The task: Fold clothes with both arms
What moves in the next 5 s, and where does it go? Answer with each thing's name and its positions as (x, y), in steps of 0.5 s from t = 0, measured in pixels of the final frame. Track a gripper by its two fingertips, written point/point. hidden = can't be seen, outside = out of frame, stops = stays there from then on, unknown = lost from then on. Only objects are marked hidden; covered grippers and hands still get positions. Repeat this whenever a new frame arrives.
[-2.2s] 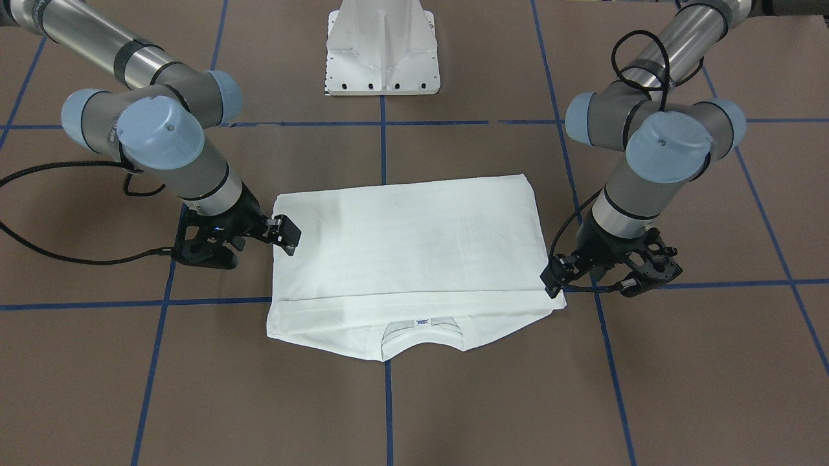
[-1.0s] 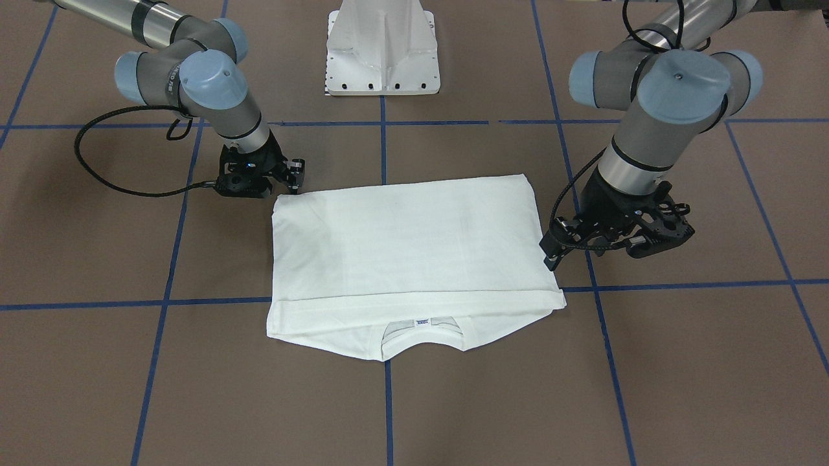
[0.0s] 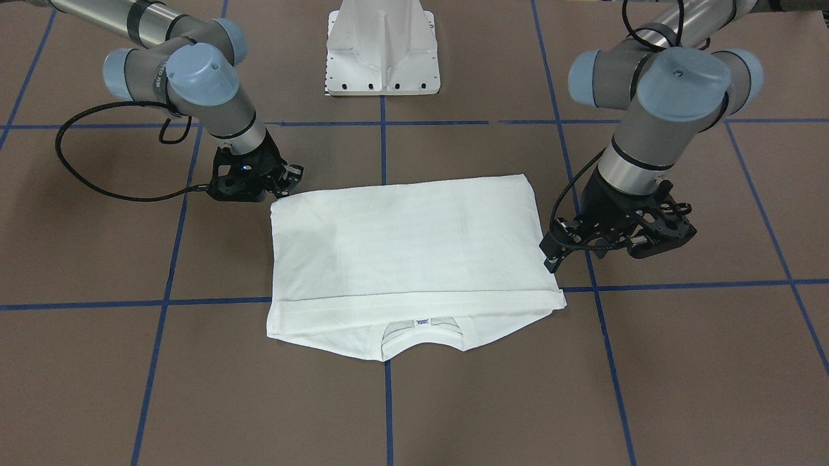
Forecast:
white t-shirt: (412, 263) (391, 253) (355, 223) (318, 190) (295, 167) (291, 159) (286, 150) stops
robot's left gripper: (594, 256)/(550, 269) (593, 256)/(549, 268) (591, 254)/(546, 266) (592, 252)/(547, 263) (596, 253)/(550, 264) (587, 247)/(541, 258) (518, 208)/(475, 216) (446, 151)/(410, 163) (428, 132)/(395, 146) (423, 128)/(396, 141) (415, 140)/(407, 144)
robot's right gripper: (285, 198)/(285, 198) (263, 174)/(263, 174) (240, 153)/(240, 153) (221, 98)/(221, 98) (237, 39)/(237, 39) (250, 31)/(236, 30) (283, 68)/(244, 66) (273, 92)/(231, 97) (270, 96)/(227, 104) stops

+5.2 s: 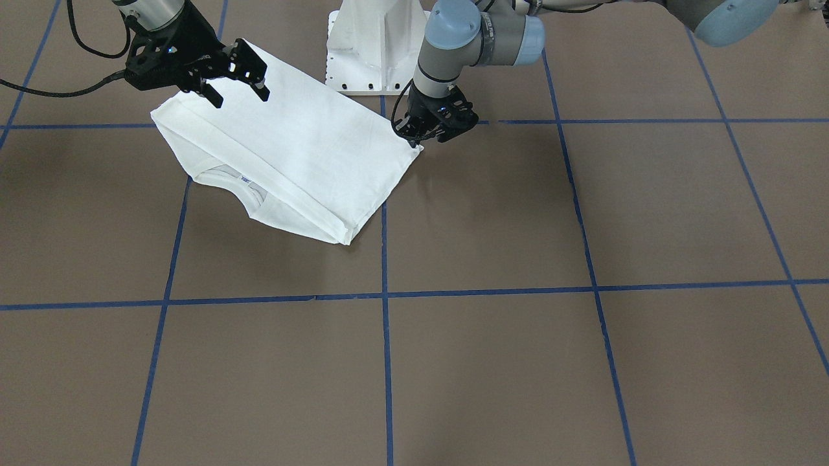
white t-shirt: (286, 150) (315, 182) (343, 214) (367, 246) (376, 274) (378, 277) stops
robot's left gripper: (413, 144)/(412, 145) (437, 178)/(437, 178) (472, 234)/(471, 234) (474, 320)/(473, 320) (463, 367)/(462, 367) (483, 383)/(464, 386) (536, 347)/(492, 353) (554, 269)/(509, 273) (552, 213)/(507, 213) (549, 206)/(505, 206) (545, 203)/(501, 202)
robot's right gripper: (266, 99)/(224, 105) (266, 100)/(223, 106) (269, 105)/(226, 111) (273, 106)/(230, 112) (273, 109)/(230, 114) (282, 125)/(238, 130) (300, 160)/(255, 162) (332, 174)/(285, 175) (356, 177)/(312, 180) (351, 166)/(309, 167) (343, 159)/(302, 161)

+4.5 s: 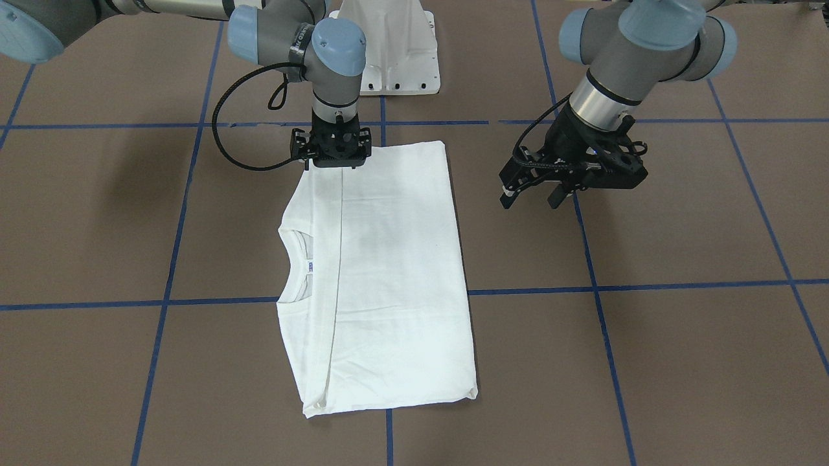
robot's left gripper: (549, 206)/(505, 205) (545, 203)/(501, 202) (543, 202)/(499, 200) (540, 200)/(496, 199) (529, 196)/(486, 195) stops
robot's right gripper: (350, 165)/(308, 167) (343, 159)/(302, 161) (340, 157)/(299, 159) (335, 159)/(294, 161) (313, 165)/(271, 168) (290, 163)/(246, 167) (302, 163)/(257, 169) (325, 172)/(281, 181) (341, 189)/(298, 198) (338, 199)/(296, 209) (335, 205)/(293, 215)

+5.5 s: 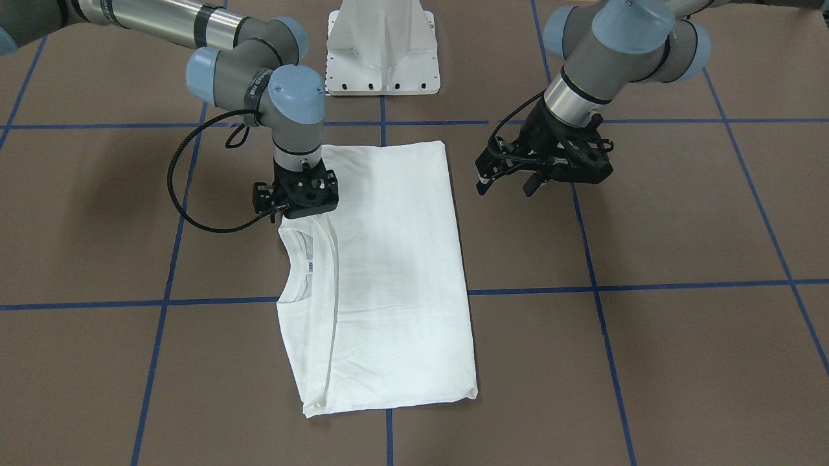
robot's left gripper: (523, 194)/(480, 192) (521, 193)/(478, 191) (522, 194)/(479, 192) (522, 194)/(479, 192) (522, 195)/(479, 192) (522, 194)/(478, 192) (520, 194)/(476, 192) (518, 194)/(474, 192) (516, 192)/(472, 189) (497, 175)/(455, 174) (443, 136)/(406, 141)
robot's right gripper: (317, 210)/(273, 220) (268, 212)/(221, 222) (302, 222)/(255, 233) (336, 222)/(293, 234) (337, 224)/(295, 236) (330, 228)/(287, 239) (305, 236)/(261, 246) (284, 238)/(238, 247) (275, 241)/(226, 251) (287, 215)/(237, 227) (292, 197)/(242, 208)

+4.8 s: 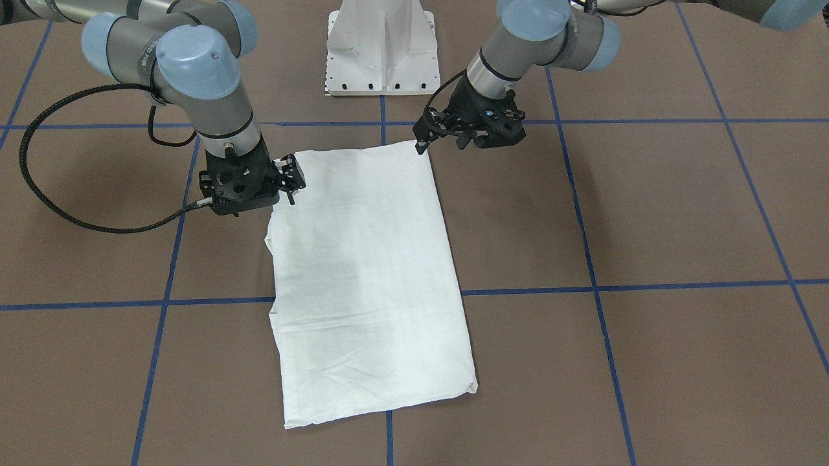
robot's left gripper: (459, 149)/(421, 152) (435, 138)/(400, 144) (432, 143)/(399, 149) (429, 148)/(400, 154) (419, 149)/(402, 153) (411, 151)/(410, 152) stops
robot's right gripper: (290, 202)/(239, 213) (294, 195)/(244, 205) (296, 194)/(245, 204) (297, 194)/(246, 204) (296, 195)/(245, 204) (298, 194)/(248, 203) (319, 181)/(271, 181) (335, 168)/(292, 160) (328, 168)/(288, 155) (316, 166)/(278, 152) (316, 160)/(280, 146)

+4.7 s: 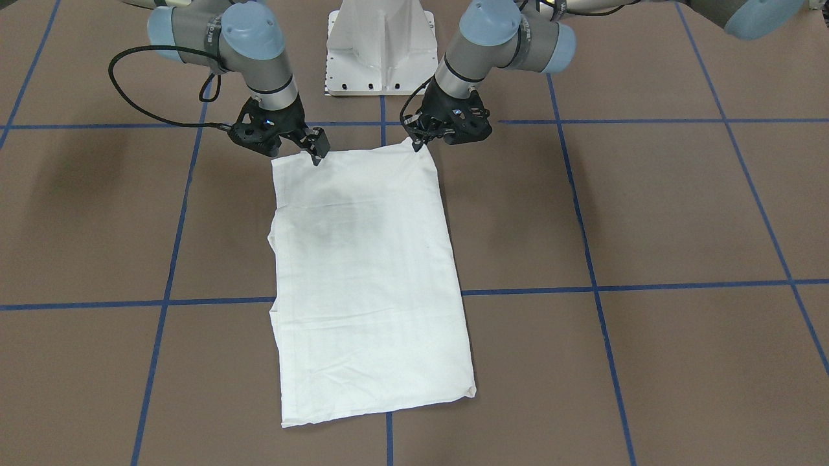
white t-shirt: (367, 285) (367, 285) (367, 285) (367, 285) (367, 285) (366, 284) (366, 283) (365, 282) (366, 280) (369, 262) (374, 229)
robot's left gripper: (417, 149)/(416, 149) (416, 148)/(415, 148) (415, 147)/(414, 147) (415, 146)/(414, 146) (415, 145)/(414, 145) (414, 145)/(414, 145) (414, 145)/(413, 145) (413, 144)/(412, 144) (413, 143)/(412, 143) (416, 121)/(415, 121) (422, 72)/(421, 72)
robot's right gripper: (316, 163)/(279, 149) (316, 161)/(280, 147) (313, 170)/(277, 155) (313, 171)/(277, 155) (317, 166)/(281, 151) (317, 165)/(282, 150) (317, 164)/(284, 151) (309, 163)/(300, 159) (310, 160)/(308, 159) (317, 141)/(315, 140) (330, 83)/(327, 83)

